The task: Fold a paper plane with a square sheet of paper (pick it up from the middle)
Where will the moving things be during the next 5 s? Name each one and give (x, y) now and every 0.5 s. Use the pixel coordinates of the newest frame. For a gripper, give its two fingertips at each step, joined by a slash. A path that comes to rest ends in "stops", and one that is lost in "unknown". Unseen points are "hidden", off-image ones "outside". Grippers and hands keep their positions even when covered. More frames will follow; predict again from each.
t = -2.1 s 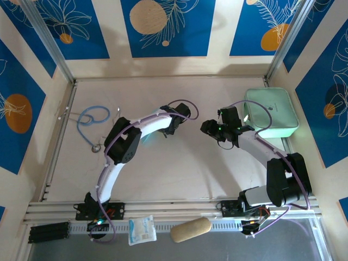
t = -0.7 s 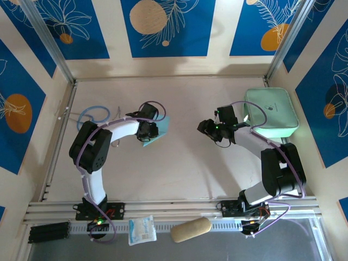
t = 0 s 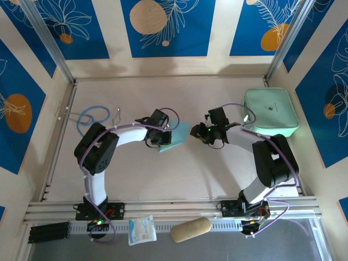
light blue paper sheet: (172, 135) (176, 136) (176, 136) (177, 135) (178, 135) (178, 135) (178, 135) (178, 134) (179, 135) stops
robot's right gripper: (192, 134)/(197, 137) (180, 140)/(181, 140) (181, 143)/(182, 143) (181, 138)/(184, 140) (188, 140)/(193, 145) (187, 142)/(190, 145) (184, 138)/(187, 141) (186, 140)/(189, 142) (186, 141)/(189, 143) (183, 139)/(185, 141) (185, 139)/(185, 139)

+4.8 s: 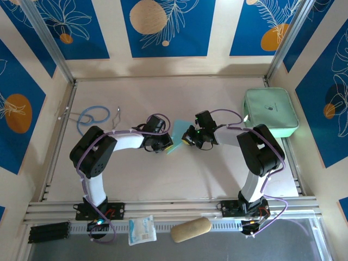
light blue paper sheet: (179, 135) (183, 135) (186, 137) (188, 139) stops
robot's left gripper: (170, 145)/(171, 145) (168, 138)/(175, 139) (179, 142)/(184, 148) (181, 145)/(184, 150) (181, 146)/(183, 150) (181, 146)/(183, 150) (179, 145)/(183, 150) (180, 146)/(183, 151) (180, 148)/(182, 151) stops
robot's right gripper: (184, 140)/(184, 140) (189, 137)/(189, 137) (191, 140)/(191, 140) (191, 142)/(191, 142) (190, 140)/(194, 145) (190, 142)/(193, 145) (192, 144)/(192, 144) (191, 144)/(192, 145) (189, 142)/(193, 146) (190, 138)/(197, 146) (198, 126)/(205, 134)

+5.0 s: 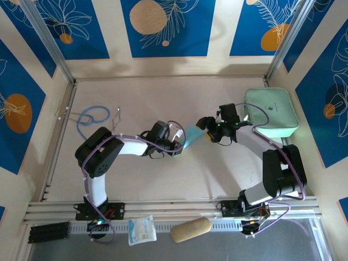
light blue paper sheet: (189, 138) (186, 137) (185, 137) (184, 137) (184, 137) (183, 136) (183, 136) (182, 136) (181, 136) stops
robot's right gripper: (198, 127)/(205, 135) (190, 133)/(195, 138) (182, 133)/(185, 136) (181, 133)/(184, 136) (181, 135)/(185, 138) (180, 134)/(184, 137) (180, 134)/(184, 137) (183, 133)/(186, 136) (180, 133)/(184, 136) (179, 133)/(182, 136) (183, 130)/(188, 132)

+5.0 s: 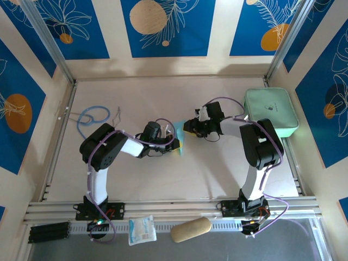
robot's left gripper: (180, 146)/(181, 145) (180, 145)/(180, 145) (179, 145)/(181, 144) (174, 146)/(177, 144) (174, 146)/(179, 143) (173, 145)/(177, 143) (177, 142)/(181, 140) stops

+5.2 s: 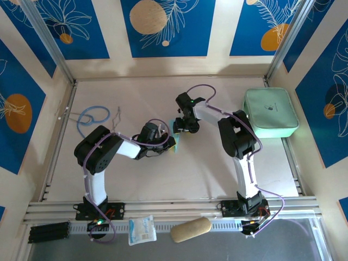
robot's right gripper: (178, 134)/(187, 133) (178, 134)/(188, 133) (178, 133)/(188, 133) (178, 133)/(188, 133) (178, 133)/(189, 133) (178, 133)/(189, 133) (179, 133)/(189, 133) (179, 133)/(189, 133) (178, 132)/(189, 133) (180, 129)/(190, 130) (171, 132)/(175, 133)

